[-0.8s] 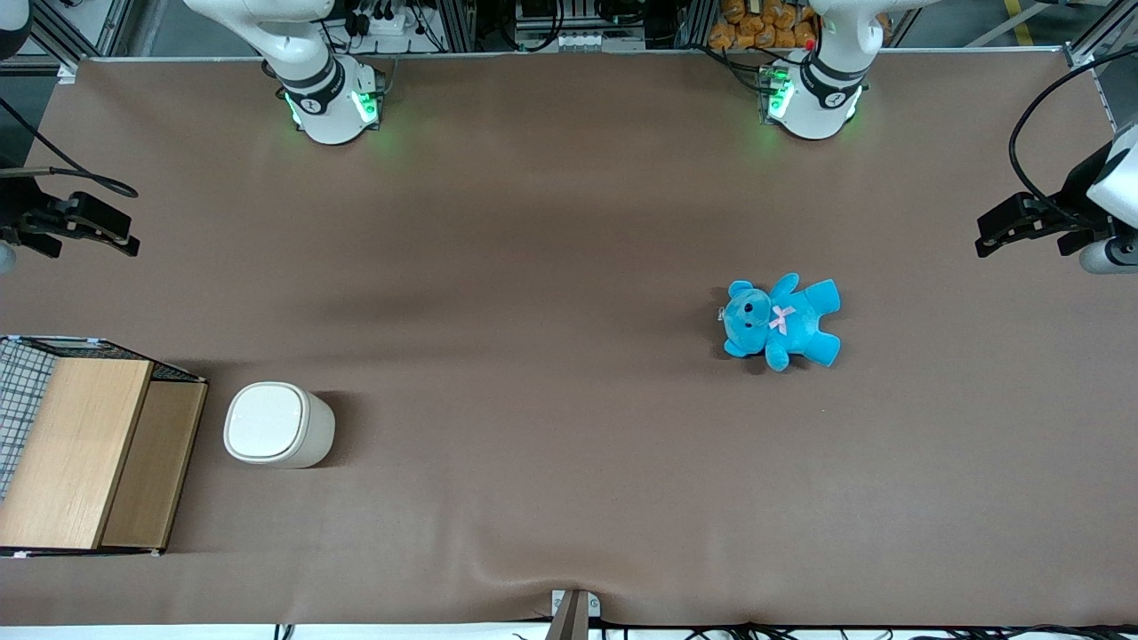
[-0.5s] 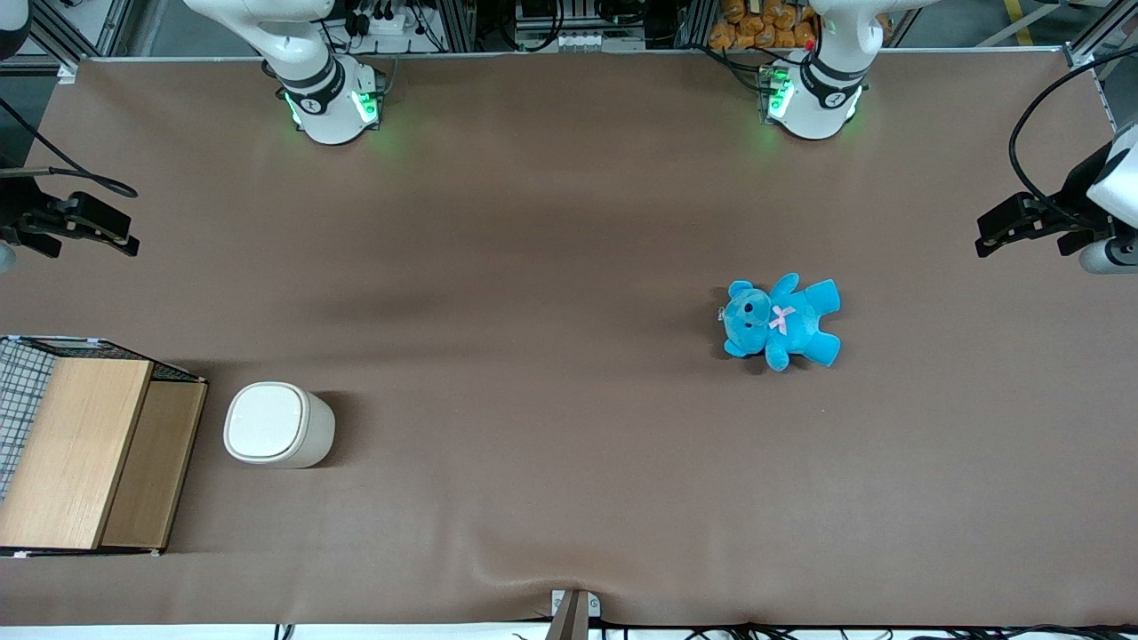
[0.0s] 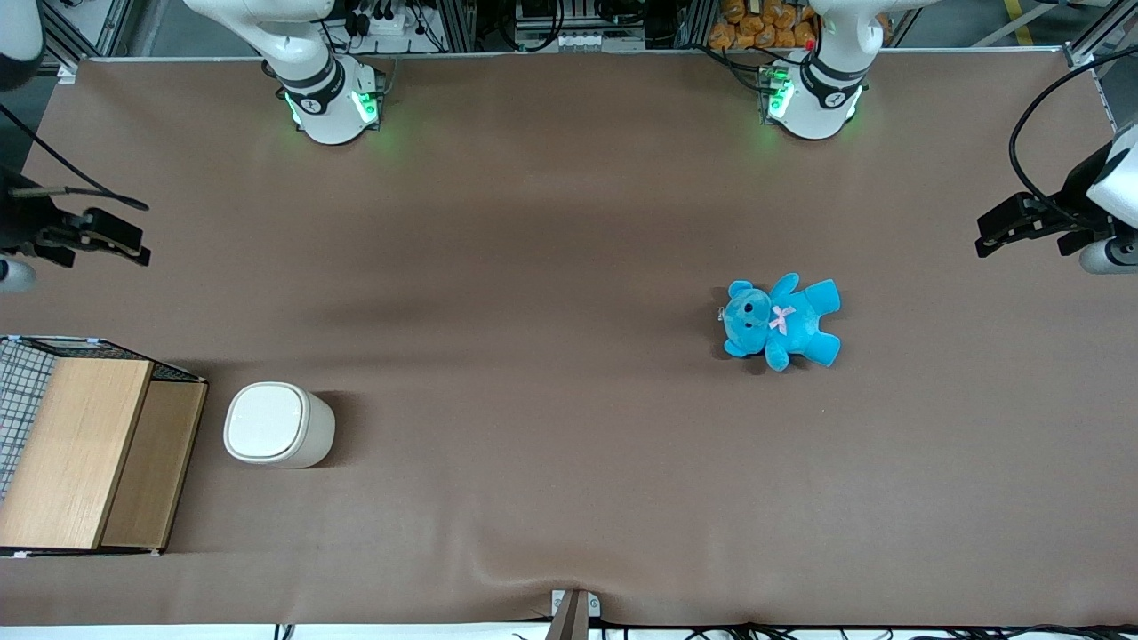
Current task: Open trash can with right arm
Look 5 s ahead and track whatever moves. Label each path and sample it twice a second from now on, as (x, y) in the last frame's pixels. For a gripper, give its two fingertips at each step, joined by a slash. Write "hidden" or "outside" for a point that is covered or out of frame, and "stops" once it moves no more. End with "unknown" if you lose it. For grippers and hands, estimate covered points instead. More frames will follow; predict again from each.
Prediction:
gripper: (78, 263)/(147, 261) (126, 320)/(172, 318) (177, 369)/(182, 368) (207, 400)/(208, 400) (222, 418)/(223, 418) (231, 424)/(232, 424) (232, 426)/(233, 426) (228, 406)/(229, 406) (193, 388)/(219, 386) (112, 349)/(179, 344) (75, 283)/(146, 279)

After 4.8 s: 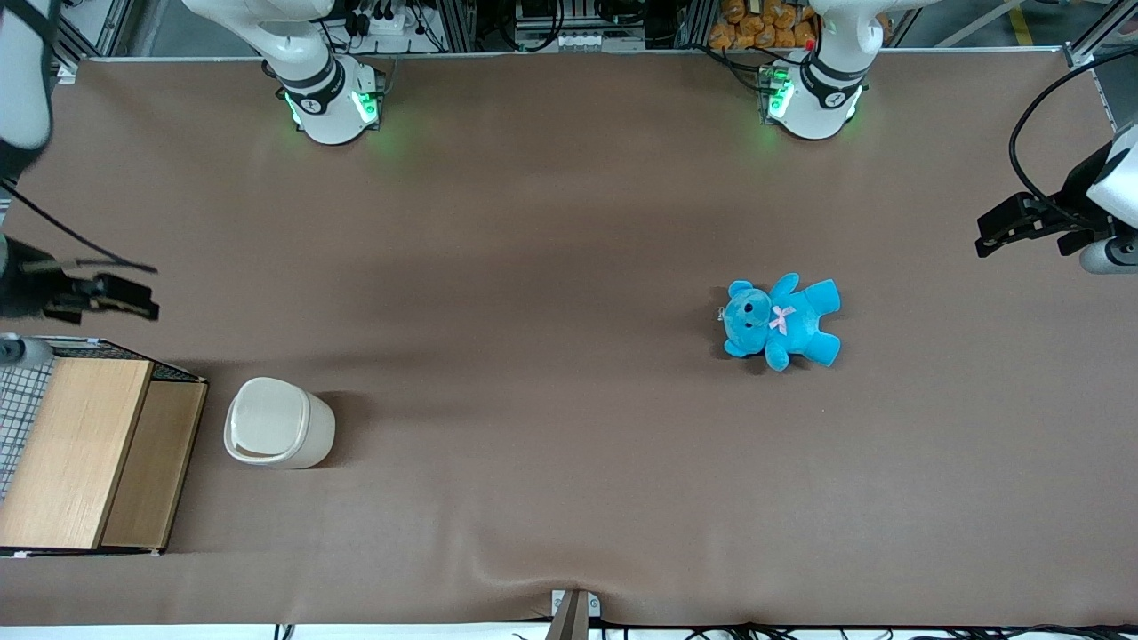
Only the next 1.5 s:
gripper: (85, 318)/(155, 314) (79, 249)/(149, 245) stops

